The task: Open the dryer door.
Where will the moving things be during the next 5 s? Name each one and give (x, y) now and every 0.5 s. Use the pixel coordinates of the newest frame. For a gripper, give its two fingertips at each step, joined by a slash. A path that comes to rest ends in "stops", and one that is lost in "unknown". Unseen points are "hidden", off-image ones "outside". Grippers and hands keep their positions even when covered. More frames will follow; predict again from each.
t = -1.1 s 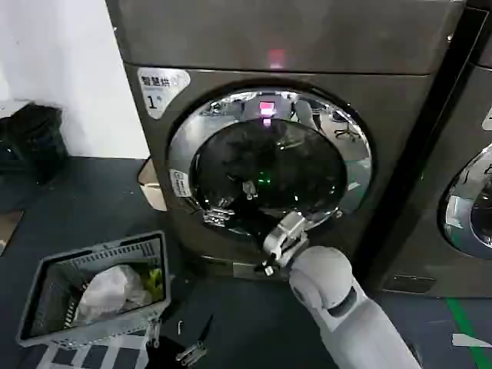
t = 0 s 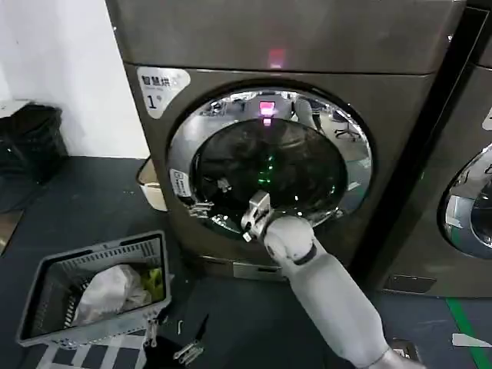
round chrome and glass dryer door: (270, 165) (269, 167) (268, 170) (265, 184) (266, 211) (271, 219) (277, 227) (297, 242) (362, 265) (432, 270) (453, 260)
robot's left gripper: (175, 304)/(205, 317) (175, 304)/(205, 317) (145, 293)/(174, 303) (86, 271)/(115, 277) (92, 246)/(119, 252) (133, 232)/(156, 243) (208, 229)/(226, 246) (256, 243)/(273, 266) (305, 267)/(321, 300) (363, 278)/(380, 315) (408, 259)/(430, 296)
robot's right gripper: (185, 183)/(205, 163) (175, 189)/(193, 168) (173, 210)/(188, 185) (186, 263)/(190, 230) (221, 322)/(215, 279) (265, 328)/(259, 280) (356, 281)/(366, 244) outside outside outside outside

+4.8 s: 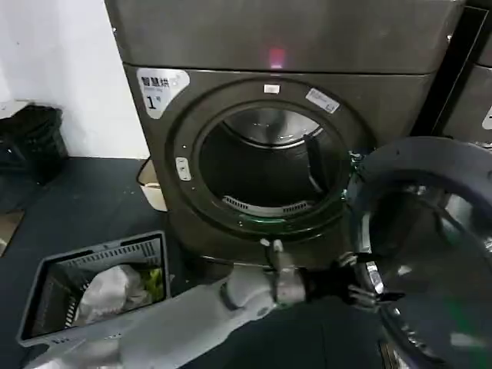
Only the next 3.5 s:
round chrome and glass dryer door: (450, 263) (456, 256) (462, 248) stops
robot's left gripper: (388, 264)/(408, 300) (414, 244)/(440, 278) (379, 207)/(405, 236) (308, 196)/(332, 222) (221, 228)/(238, 255) (150, 246)/(161, 275) (88, 255)/(92, 284) (77, 251)/(80, 281)

